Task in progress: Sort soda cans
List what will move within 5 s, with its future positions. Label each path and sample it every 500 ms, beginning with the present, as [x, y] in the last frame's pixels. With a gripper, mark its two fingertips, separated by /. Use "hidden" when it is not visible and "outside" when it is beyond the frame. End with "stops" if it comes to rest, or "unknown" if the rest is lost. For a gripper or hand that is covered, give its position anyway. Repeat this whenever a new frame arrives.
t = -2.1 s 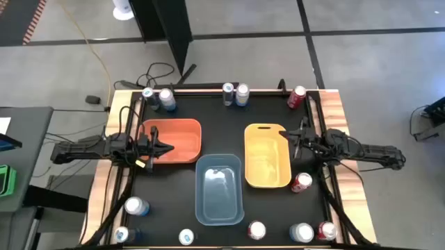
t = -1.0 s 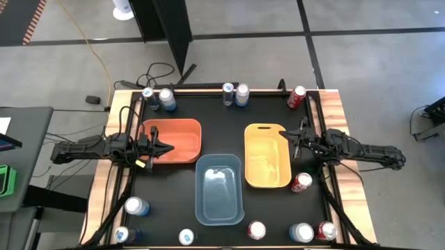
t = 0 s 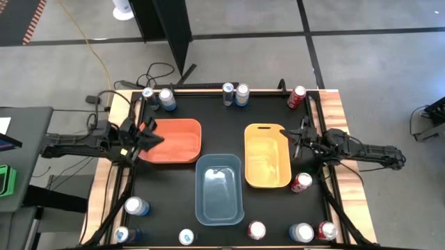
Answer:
left gripper: [164, 138]/[164, 140] [169, 119]/[168, 121] [170, 103]/[162, 106] [171, 87]/[156, 90] [175, 94]/[161, 100] [175, 99]/[161, 105] stops
right gripper: [280, 131]/[280, 133] [289, 126]/[288, 128] [296, 120]/[295, 123] [302, 115]/[302, 117] [296, 115]/[296, 118] [294, 116]/[293, 119] [291, 119]/[290, 122] stops

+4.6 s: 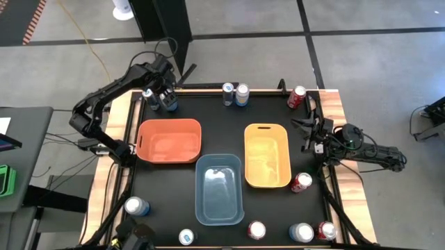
white and blue can: [169, 100] [169, 100] [169, 100] [169, 100] [170, 101] [170, 101] [170, 101] [170, 101] [171, 101] [177, 97] [191, 95]
left gripper: [176, 98]/[161, 105] [176, 97]/[160, 104] [176, 97]/[160, 104] [177, 98]/[161, 105] [177, 100]/[162, 107] [177, 102]/[164, 109] [177, 102]/[165, 110] [177, 103]/[166, 110] [177, 102]/[166, 109] [184, 100]/[174, 107] [196, 98]/[187, 106]

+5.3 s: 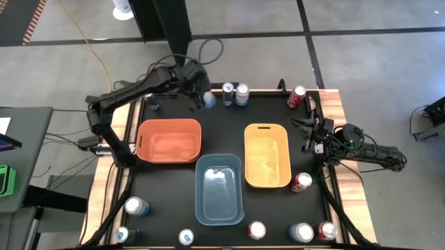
white and blue can: [205, 98] [225, 114] [238, 125] [249, 134] [255, 139] [253, 136] [252, 136] [251, 137] [253, 136] [250, 139] [239, 152]
left gripper: [207, 97]/[199, 108] [226, 110]/[219, 122] [240, 120]/[232, 131] [252, 129]/[244, 139] [258, 134]/[250, 144] [257, 132]/[248, 142] [256, 132]/[247, 142] [255, 133]/[247, 143] [257, 132]/[249, 143] [254, 134]/[247, 145] [242, 146]/[235, 158]

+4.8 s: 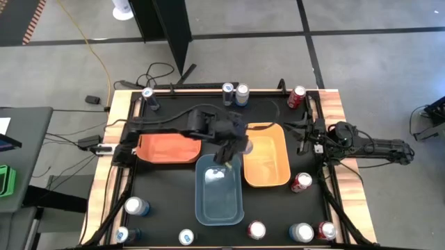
white and blue can: [243, 145] [231, 162] stops
left gripper: [246, 140]/[240, 151] [235, 156]/[228, 168] [234, 158]/[228, 171] [234, 159]/[227, 171] [234, 159]/[227, 172] [235, 157]/[227, 174] [236, 154]/[227, 174] [236, 153]/[228, 173] [236, 150]/[228, 170] [235, 143]/[228, 163] [215, 124]/[205, 140]

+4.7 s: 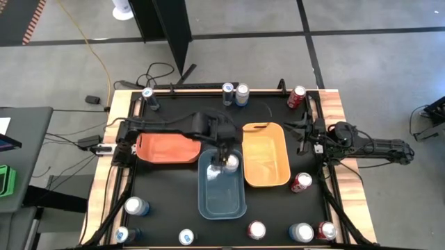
left gripper: [234, 140]/[227, 160] [202, 114]/[190, 127] [170, 88]/[152, 93] [161, 87]/[141, 91] [159, 91]/[139, 94] [159, 92]/[139, 94] [159, 92]/[139, 96] [159, 94]/[139, 98] stops

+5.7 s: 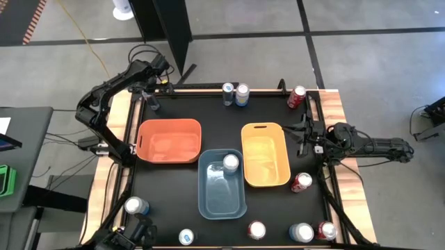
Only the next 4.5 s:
left gripper: [159, 96]/[140, 101] [159, 96]/[141, 101] [159, 97]/[142, 102] [159, 98]/[143, 102] [158, 98]/[145, 103] [157, 99]/[147, 103] [158, 99]/[148, 103] [158, 99]/[149, 103] [160, 99]/[150, 103] [162, 100]/[152, 104]

